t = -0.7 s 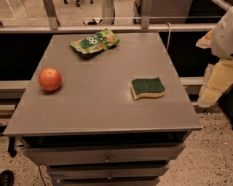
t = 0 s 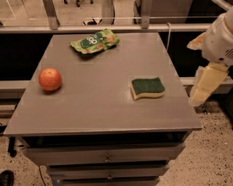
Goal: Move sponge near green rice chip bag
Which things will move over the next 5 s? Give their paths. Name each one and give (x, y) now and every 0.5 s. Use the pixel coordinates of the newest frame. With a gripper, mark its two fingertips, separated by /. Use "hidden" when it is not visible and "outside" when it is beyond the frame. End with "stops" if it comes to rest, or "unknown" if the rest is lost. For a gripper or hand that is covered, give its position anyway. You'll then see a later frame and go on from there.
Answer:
green and yellow sponge: (148, 88) (148, 88) (148, 88) (148, 88) (148, 88) (149, 86) (151, 76) (152, 64) (151, 60) (147, 53) (138, 42)
robot gripper with yellow fingers: (193, 103)/(189, 46) (179, 104)/(176, 52) (165, 104)/(163, 57) (154, 102)/(153, 64) (149, 94)/(149, 73) (149, 92)/(150, 74) (151, 80)/(152, 64) (152, 68)/(153, 51) (152, 65)/(153, 48) (148, 58)/(149, 42) (138, 46)/(138, 32)

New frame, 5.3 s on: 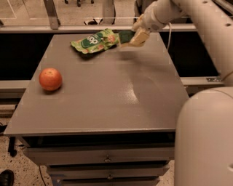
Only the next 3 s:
green and yellow sponge: (131, 39) (129, 40) (129, 40) (127, 39) (126, 44) (126, 49) (126, 49)
robot gripper with yellow fingers: (131, 43)/(133, 29) (129, 44)/(130, 30) (129, 44)/(129, 31) (127, 44)/(128, 30) (128, 46)/(130, 25) (132, 50)/(135, 18) (141, 50)/(143, 12)

